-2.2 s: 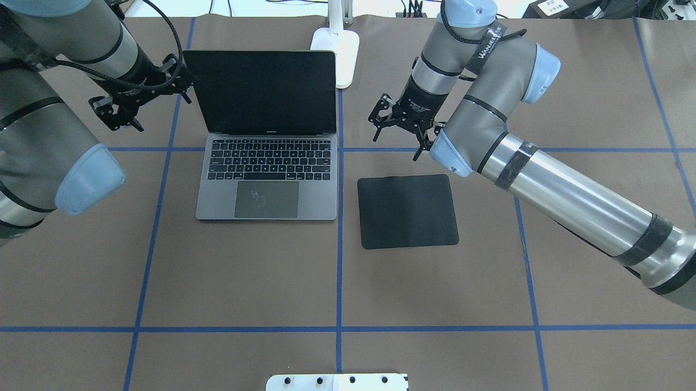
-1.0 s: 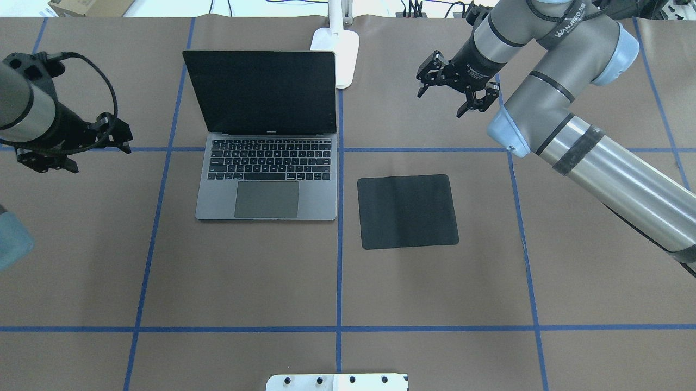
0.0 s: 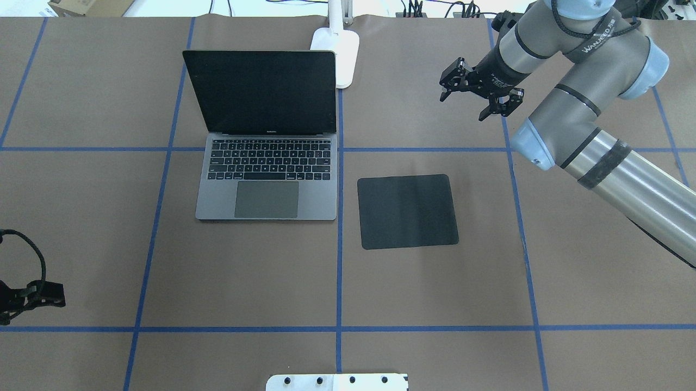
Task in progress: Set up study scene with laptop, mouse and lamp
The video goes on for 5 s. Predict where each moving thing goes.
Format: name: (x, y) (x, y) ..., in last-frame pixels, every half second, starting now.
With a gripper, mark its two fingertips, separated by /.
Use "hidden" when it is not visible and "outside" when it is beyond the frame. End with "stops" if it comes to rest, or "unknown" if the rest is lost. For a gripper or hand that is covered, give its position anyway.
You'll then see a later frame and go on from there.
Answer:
robot's left gripper: (11, 317)/(62, 301) (9, 383)/(63, 367) outside outside outside outside outside outside outside outside outside
robot's right gripper: (443, 100)/(479, 118) (443, 100)/(478, 118) (440, 101)/(476, 118) (435, 105)/(471, 121) (430, 107)/(466, 123) (428, 111)/(464, 126) stops

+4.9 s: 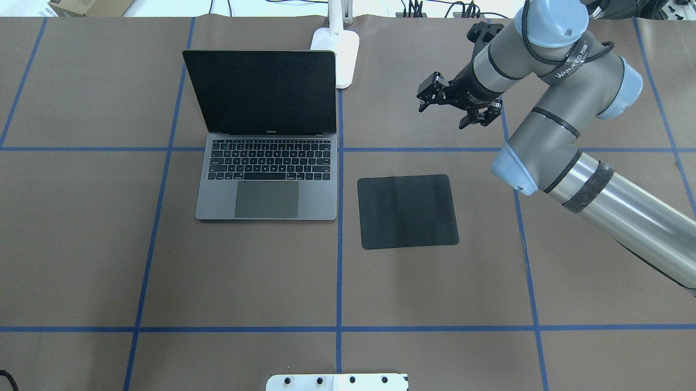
white computer mouse: hidden hidden (166, 354) (243, 306) (320, 258) (378, 220) (393, 205) hidden hidden hidden hidden
robot's left gripper: outside outside (157, 366)/(187, 352) (264, 301)/(294, 289) (325, 256)/(355, 249) (362, 224)/(390, 222) (377, 209)/(403, 209) (375, 206)/(400, 207) (374, 204)/(399, 205) (376, 204)/(401, 206) (379, 208)/(405, 210)
robot's right gripper: (422, 110)/(459, 125) (422, 115)/(459, 129) (427, 117)/(463, 132) (454, 118)/(490, 131) (507, 117)/(544, 126) (534, 123)/(572, 129) stops

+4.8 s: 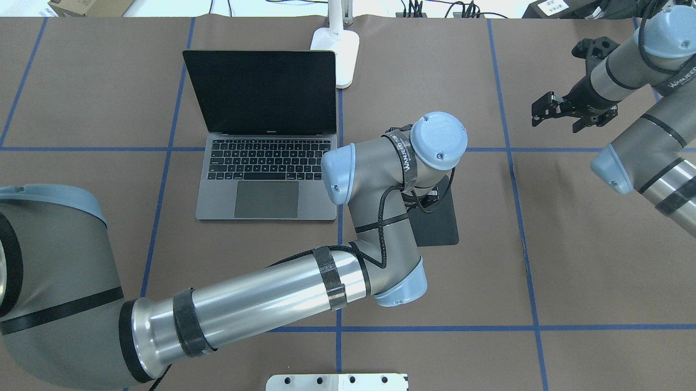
robot's left gripper: (378, 206)/(403, 207) (378, 211)/(405, 213) (372, 212)/(411, 214) (357, 198)/(398, 199) (274, 188)/(319, 191) (153, 148)/(199, 156) outside/(46, 118) outside outside outside outside
robot's right gripper: (535, 124)/(572, 129) (535, 124)/(572, 129) (535, 124)/(572, 129) (542, 123)/(579, 128) (591, 140)/(627, 142) (654, 155)/(691, 155) outside outside outside outside outside

